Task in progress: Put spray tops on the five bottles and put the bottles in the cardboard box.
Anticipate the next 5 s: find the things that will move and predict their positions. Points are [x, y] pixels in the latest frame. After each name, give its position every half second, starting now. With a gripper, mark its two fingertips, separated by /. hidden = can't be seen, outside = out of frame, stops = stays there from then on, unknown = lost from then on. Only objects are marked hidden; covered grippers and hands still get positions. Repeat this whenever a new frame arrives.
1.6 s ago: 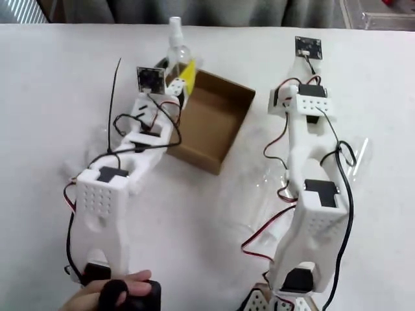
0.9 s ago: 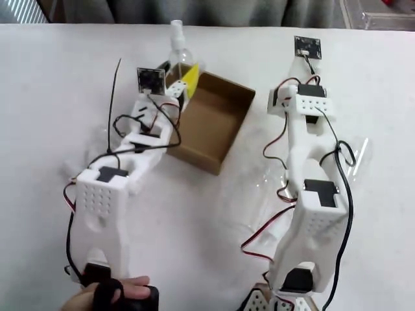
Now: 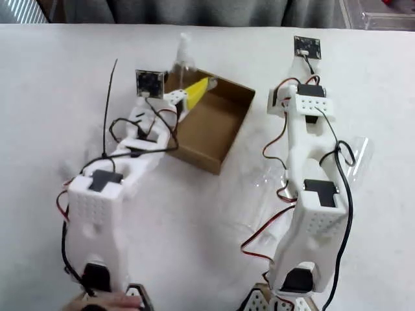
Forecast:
small clear bottle: [118, 155] [118, 155] [118, 155] [118, 155] [118, 155] [118, 155] [118, 155] [117, 156] [108, 144] [101, 144] [99, 150]
left gripper: [167, 73]/[215, 80] [138, 91]/[195, 95] [109, 110]/[176, 110] [79, 118]/[156, 115] [87, 133]/[140, 115] [95, 149]/[124, 115] [101, 159]/[127, 126] [102, 161]/[124, 138] [93, 147]/[118, 131] [86, 139]/[116, 131] [83, 136]/[118, 135]
right gripper: [285, 111]/[310, 111] [289, 123]/[309, 124] [293, 135]/[308, 137] [295, 157]/[307, 159] [292, 168]/[308, 169] [289, 179]/[310, 179] [289, 179]/[310, 179] [289, 179]/[310, 179] [290, 178]/[310, 178] [290, 194]/[314, 193] [286, 213]/[315, 212]

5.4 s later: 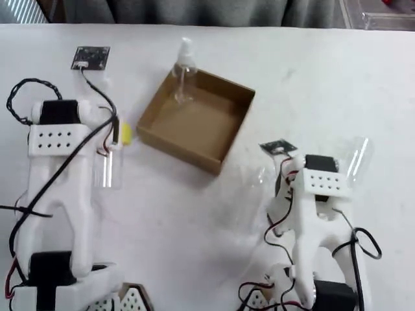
small clear bottle: [108, 155] [108, 155] [121, 155] [119, 154] [119, 156] [131, 157] [148, 155] [147, 159] [146, 164] stops
white spray top with tube: [267, 237] [267, 237] [267, 237] [269, 236] [270, 236] hidden [273, 86] [230, 60] [207, 65] [192, 77] [174, 88]
left gripper: [93, 139]/[128, 141] [93, 140]/[129, 141] [106, 138]/[143, 141] [104, 137]/[142, 140] [105, 139]/[142, 141] [116, 144]/[156, 148] [133, 143]/[177, 153] [133, 142]/[176, 153] [133, 144]/[175, 155] stops
right gripper: [272, 227]/[303, 224] [263, 229]/[295, 224] [263, 234]/[294, 228] [263, 231]/[287, 229] [265, 217]/[287, 213] [272, 159]/[299, 153] [260, 78]/[292, 71] [214, 52]/[256, 44] [187, 61]/[231, 49] [172, 75]/[213, 60] [157, 88]/[194, 72]

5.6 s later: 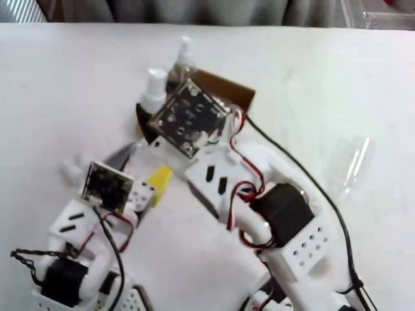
small clear bottle: [147, 166] [147, 166] [143, 150] [139, 130] [138, 112] [153, 103] [168, 94] stops
white spray top with tube: [153, 102] [149, 132] [143, 121] [137, 101] [135, 83] [151, 76] [166, 69] [170, 69] stops
left gripper: [135, 143]/[175, 157] [135, 143]/[175, 157] [132, 128]/[171, 139] [127, 109]/[166, 116] [126, 92]/[164, 96] [142, 81]/[177, 86] [158, 71]/[191, 75] [161, 73]/[192, 77] [161, 75]/[191, 79] stops
right gripper: [138, 104]/[171, 85] [143, 96]/[197, 54] [187, 117]/[238, 83] [241, 145]/[282, 127] [285, 169]/[318, 164] [285, 176]/[316, 172] [286, 184]/[315, 180] stops

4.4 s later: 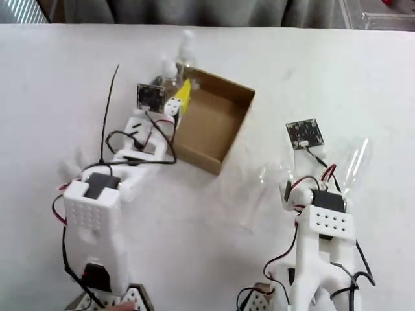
left gripper: [160, 76]/[189, 80] [159, 76]/[189, 79] [160, 76]/[193, 80] [158, 77]/[193, 83] [152, 83]/[201, 93] [144, 94]/[198, 104] [116, 112]/[177, 118] [76, 133]/[146, 134] [36, 154]/[114, 150] [40, 176]/[95, 143] [62, 200]/[104, 162]

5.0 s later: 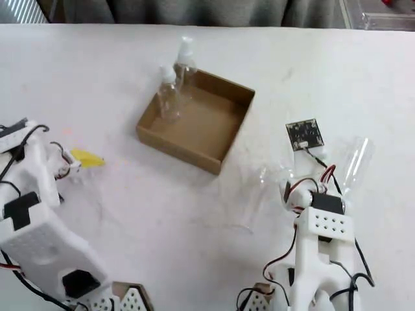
large clear bottle: [244, 200] [244, 200] [244, 200] [244, 200] [244, 200] [244, 200] [245, 200] [243, 200] [242, 200] [228, 211] [179, 221]
white spray top with tube: [78, 176] [82, 176] [93, 168] [104, 159] stops
left gripper: [62, 200]/[104, 162] [75, 191]/[121, 157] [124, 188]/[173, 178] [172, 184]/[225, 199] [198, 192]/[252, 218] [217, 199]/[271, 231] [230, 192]/[281, 220] [232, 192]/[268, 219] [234, 193]/[254, 217] [222, 204]/[238, 230] [173, 213]/[191, 238]

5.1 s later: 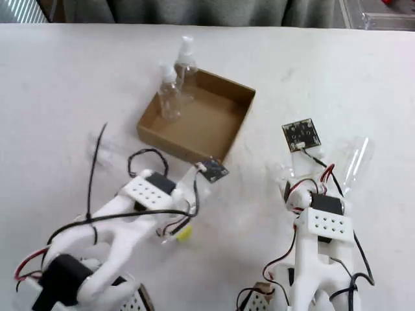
large clear bottle: [167, 224] [166, 225] [165, 226] [165, 227] [167, 228] [171, 230] [173, 232] [170, 232] [170, 233] [181, 241] [185, 245]
left gripper: [162, 214]/[180, 239] [164, 213]/[181, 241] [166, 212]/[183, 242] [169, 211]/[186, 241] [174, 212]/[191, 239] [181, 211]/[198, 238] [186, 208]/[203, 233] [181, 207]/[202, 230] [174, 205]/[201, 228] [177, 211]/[209, 240] [187, 220]/[217, 254]
right gripper: [285, 185]/[312, 179] [285, 185]/[312, 179] [285, 185]/[312, 179] [285, 185]/[312, 179] [301, 201]/[327, 198] [323, 230]/[349, 234] [321, 238]/[346, 244] stops

